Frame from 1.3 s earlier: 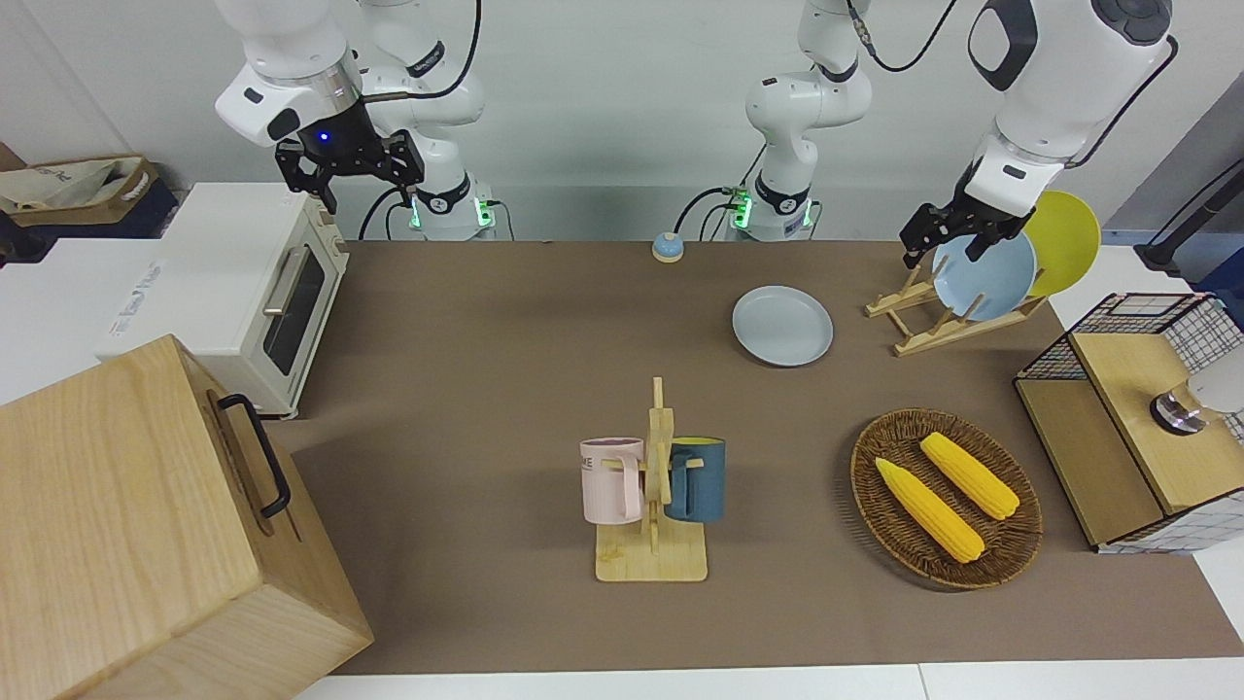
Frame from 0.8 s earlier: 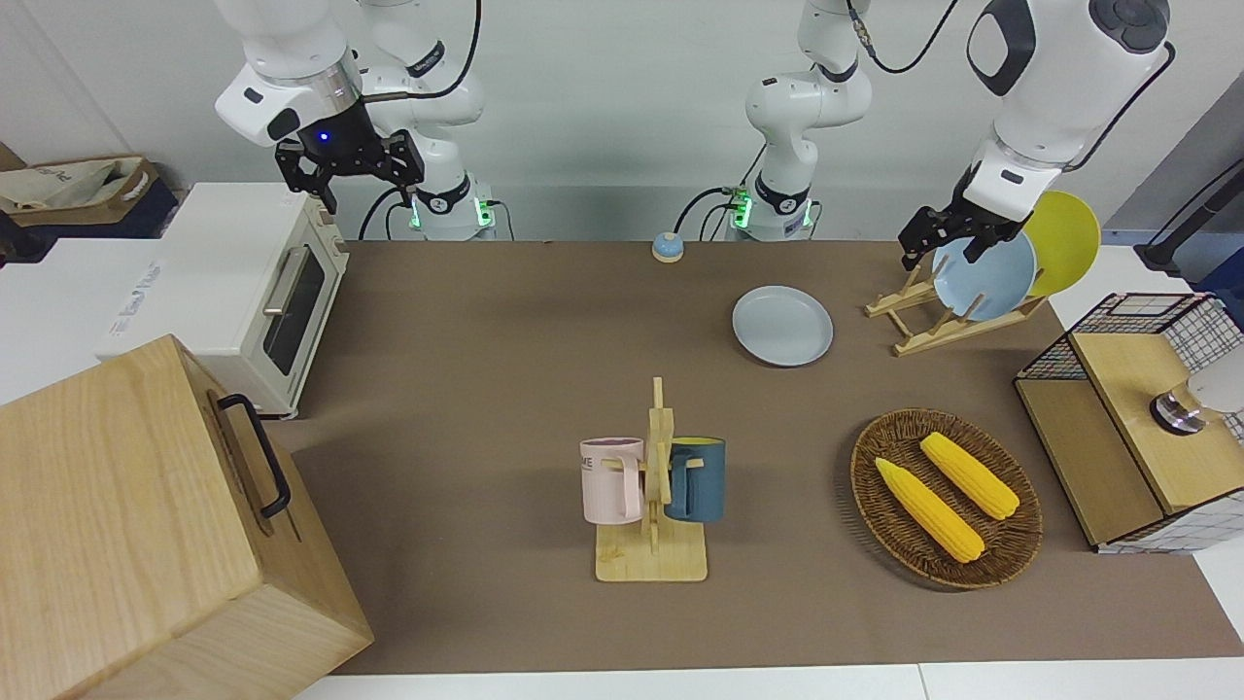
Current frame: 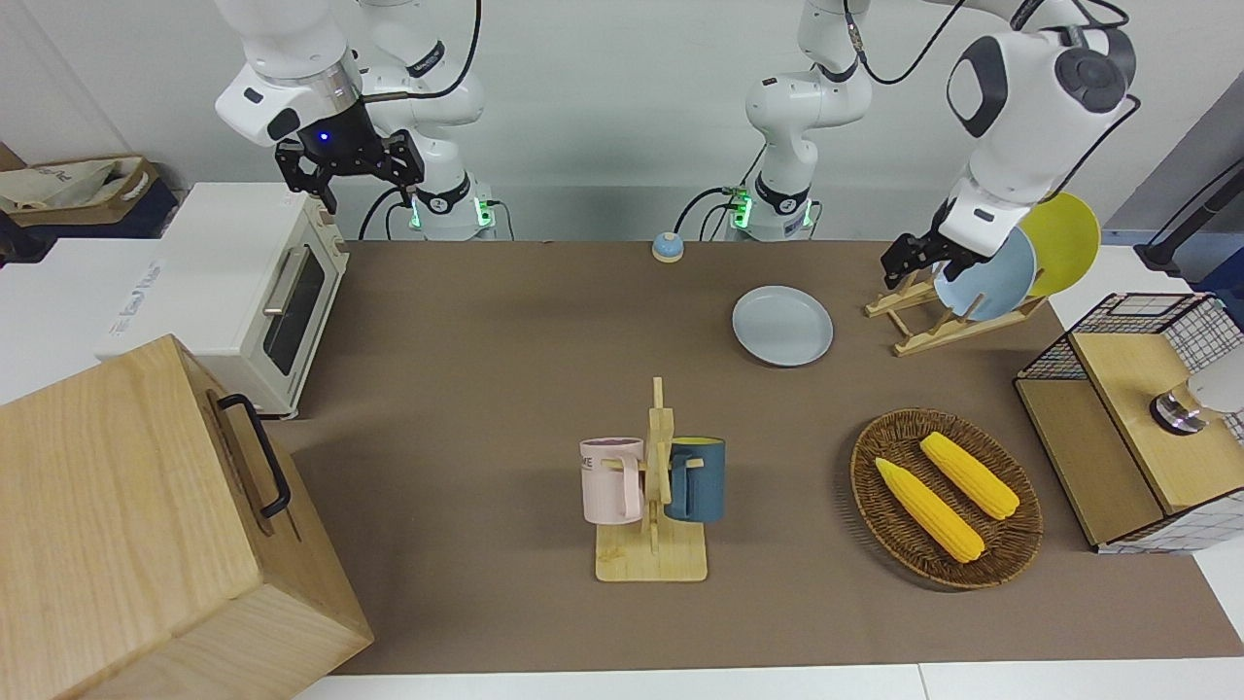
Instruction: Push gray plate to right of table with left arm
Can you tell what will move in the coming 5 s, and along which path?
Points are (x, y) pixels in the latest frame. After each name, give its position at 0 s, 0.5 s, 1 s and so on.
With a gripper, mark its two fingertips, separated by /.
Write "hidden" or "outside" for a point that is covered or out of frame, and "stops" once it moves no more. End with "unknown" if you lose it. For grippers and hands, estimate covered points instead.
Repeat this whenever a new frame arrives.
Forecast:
gray plate: (781, 325) (781, 325) (781, 325) (781, 325) (781, 325) (783, 326) (784, 329) (772, 334) (731, 344) (633, 348) (558, 340)
robot's left gripper: (890, 285)/(944, 278) (862, 310)/(912, 302) (840, 315)/(886, 308) (822, 321)/(865, 315) (814, 324)/(853, 319) (822, 328)/(834, 326) (826, 327)/(828, 326) (822, 327)/(822, 327) (769, 332)/(769, 332) (671, 332)/(672, 331) (598, 321)/(598, 321)

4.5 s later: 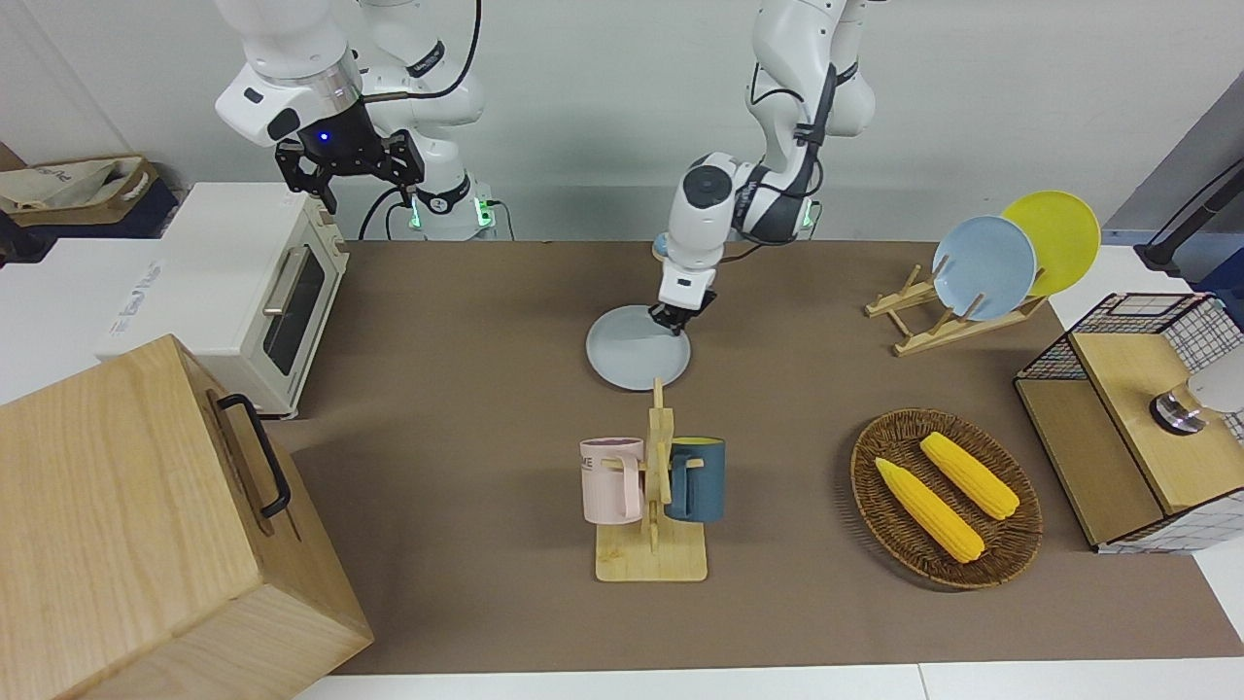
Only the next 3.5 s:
gray plate: (638, 348) (563, 341) (551, 341) stops
robot's left gripper: (679, 331)/(680, 331) (601, 322)/(601, 322) (583, 326)/(592, 322) (571, 331)/(609, 314) (616, 321)/(661, 304) (725, 292)/(777, 278) (843, 242)/(901, 233) (889, 213)/(952, 210)

